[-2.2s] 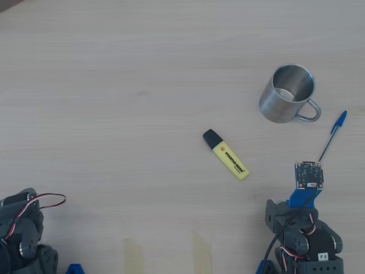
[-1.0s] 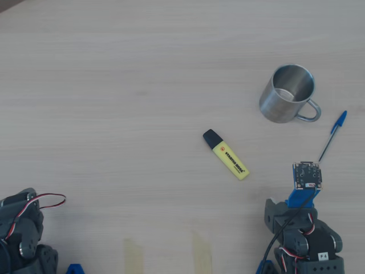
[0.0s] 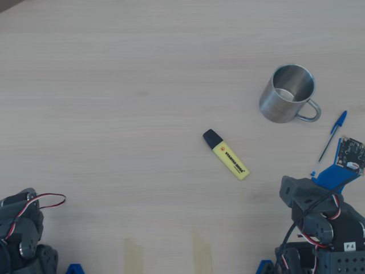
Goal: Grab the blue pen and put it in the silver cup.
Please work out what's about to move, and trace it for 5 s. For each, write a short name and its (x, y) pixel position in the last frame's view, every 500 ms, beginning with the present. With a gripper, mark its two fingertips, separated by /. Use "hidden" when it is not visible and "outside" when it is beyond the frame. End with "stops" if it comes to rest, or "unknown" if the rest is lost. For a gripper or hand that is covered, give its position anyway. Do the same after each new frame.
gripper: (288, 170)/(298, 187) (307, 151)/(316, 174) (332, 137)/(337, 160) (329, 131)/(334, 153) (332, 115)/(337, 138) (333, 112)/(338, 135) (339, 116)/(343, 138) (331, 124)/(335, 145) (323, 134)/(328, 155) (330, 118)/(335, 139) (329, 119)/(334, 139)

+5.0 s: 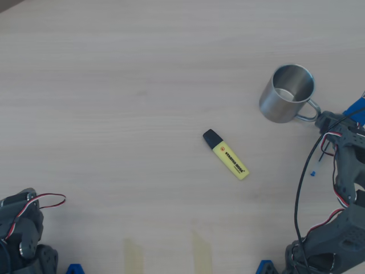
blue ballpoint pen: (329, 143) (329, 143) (329, 143) (329, 143) (325, 142) (323, 141) (321, 140) (320, 140) (320, 140) (324, 135) (331, 123)
gripper: (329, 119)/(334, 139) (327, 121)/(333, 141) (325, 126)/(331, 146) (328, 125)/(331, 136) (328, 125)/(330, 133) (327, 127)/(328, 130) (327, 128)/(327, 130) (327, 128)/(327, 130) (327, 125)/(327, 126) (330, 117)/(331, 118) (340, 107)/(341, 109)

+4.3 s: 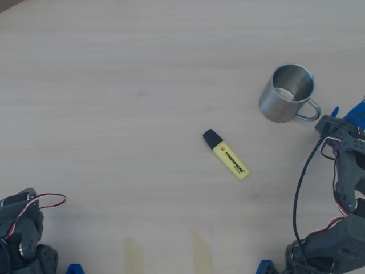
blue ballpoint pen: (321, 140) (328, 128) (335, 117) (341, 105) (344, 91) (340, 74) (341, 59) (341, 56) (341, 54) (335, 51) (327, 41)
gripper: (329, 123)/(330, 124) (335, 113)/(335, 115) (347, 101)/(347, 103) (355, 85)/(355, 87) (364, 71)/(364, 73) (359, 47)/(360, 49) (364, 39)/(364, 40) outside (362, 44)/(363, 44) (350, 44)/(350, 44) (340, 30)/(340, 30)

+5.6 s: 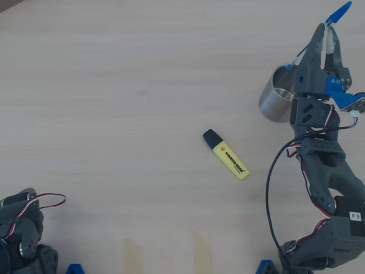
blue ballpoint pen: (319, 35) (319, 37) (316, 52) (310, 63) (305, 73) (303, 77) (303, 78) (302, 79) (300, 78) (297, 75) (296, 74)
gripper: (332, 24)/(333, 24) (333, 25)/(333, 26) (328, 41)/(328, 41) (322, 55)/(322, 56) (313, 66)/(313, 67) (311, 71)/(312, 72) (310, 74)/(310, 75) (309, 75)/(310, 76) (309, 75)/(310, 76) (305, 73)/(308, 76) (304, 72)/(311, 82)

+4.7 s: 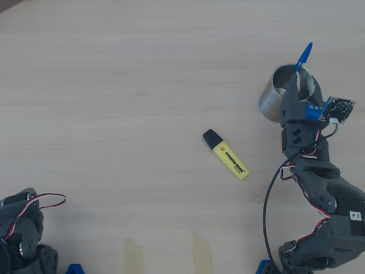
gripper: (304, 72)/(308, 78) (304, 69)/(313, 82) (291, 74)/(302, 89) (289, 71)/(302, 87) (288, 62)/(300, 78) (288, 66)/(300, 80) (294, 75)/(307, 89) (294, 89)/(308, 104) (293, 108)/(306, 120) (293, 120)/(306, 132) (288, 135)/(301, 151)

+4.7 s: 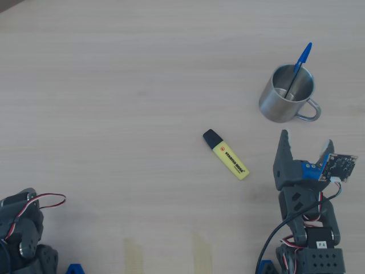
gripper: (291, 126)/(304, 139) (286, 142)/(300, 158) (280, 159)/(295, 176) (277, 179)/(293, 199) (276, 194)/(291, 213) (276, 194)/(291, 212) (276, 194)/(284, 204) (276, 194)/(279, 198) (276, 195)/(276, 195) stops

